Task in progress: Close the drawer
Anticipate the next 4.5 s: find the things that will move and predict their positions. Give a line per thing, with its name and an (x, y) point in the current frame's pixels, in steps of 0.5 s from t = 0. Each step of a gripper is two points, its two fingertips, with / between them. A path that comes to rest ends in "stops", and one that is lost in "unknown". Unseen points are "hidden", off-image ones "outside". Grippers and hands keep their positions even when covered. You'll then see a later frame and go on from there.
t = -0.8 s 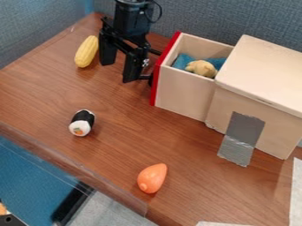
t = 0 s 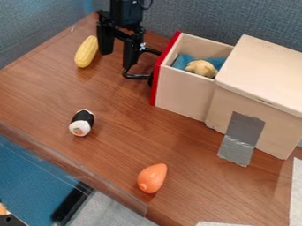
wooden drawer with red front and black handle: (187, 76) (187, 76) (187, 76) (199, 79) (211, 82) (222, 85) (232, 88) (243, 92) (246, 93) (246, 93)
black robot gripper: (106, 53)/(128, 67) (111, 54)/(134, 62) (116, 66)/(136, 70) (133, 69)/(148, 72) (150, 71)/(160, 74) (163, 74)/(171, 76) (173, 76)/(181, 78) (183, 80)/(195, 83) (171, 77)/(193, 85) (159, 61)/(187, 71)

